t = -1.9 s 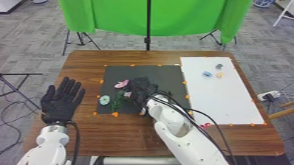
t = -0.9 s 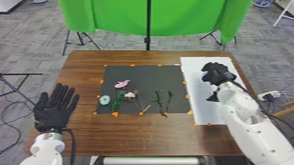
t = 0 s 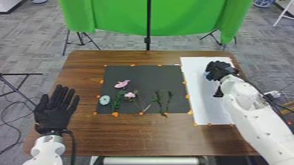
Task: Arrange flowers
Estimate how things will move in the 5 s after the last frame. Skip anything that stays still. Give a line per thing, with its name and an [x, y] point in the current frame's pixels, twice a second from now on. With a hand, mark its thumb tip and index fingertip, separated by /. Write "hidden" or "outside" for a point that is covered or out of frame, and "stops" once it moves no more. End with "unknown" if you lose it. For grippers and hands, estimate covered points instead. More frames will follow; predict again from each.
small blue dolphin figure: [208, 74] [204, 76] [178, 76] [150, 88] [150, 94] [151, 97] stops
small yellow-orange figure: hidden hidden hidden [220, 75] [220, 75] [220, 75] [220, 75] [220, 75] [212, 75] [194, 75] [178, 79]
left robot hand: [45, 95]/[59, 86] [46, 95]/[60, 86] [47, 95]/[61, 85] [51, 90]/[65, 81] [51, 89]/[65, 80] [52, 90]/[67, 81] [54, 91]/[68, 82] [55, 93]/[69, 85] stops
right robot hand: [208, 77]/[207, 71] [206, 78]/[204, 74] [181, 78]/[178, 73] [153, 89]/[150, 84] [153, 95]/[149, 90] [158, 93]/[153, 85] [176, 85]/[171, 74] [205, 82]/[202, 73] [215, 79]/[213, 73] [197, 78]/[195, 73] [182, 80]/[179, 76]

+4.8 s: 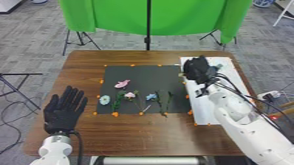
small yellow-orange figure: [182, 75] [172, 84] [166, 93] [168, 98] stops
right robot hand: [187, 77]/[184, 72] [175, 86]/[173, 82] [169, 93]/[166, 87] [176, 87]/[173, 79] [193, 76]/[192, 66] [210, 73]/[208, 68] [215, 72]/[213, 68] [204, 70]/[202, 61] [210, 78]/[208, 68] [208, 88]/[205, 81] [190, 97]/[187, 90]

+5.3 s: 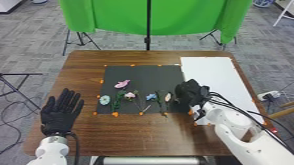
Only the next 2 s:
left robot hand: [52, 97]/[66, 89] [51, 95]/[65, 87] [45, 91]/[60, 83] [28, 87]/[46, 77] [16, 84]/[35, 73]
right robot hand: [180, 102]/[176, 96] [178, 99]/[176, 90] [180, 92]/[180, 80] [188, 77]/[191, 61] [195, 65]/[200, 46]

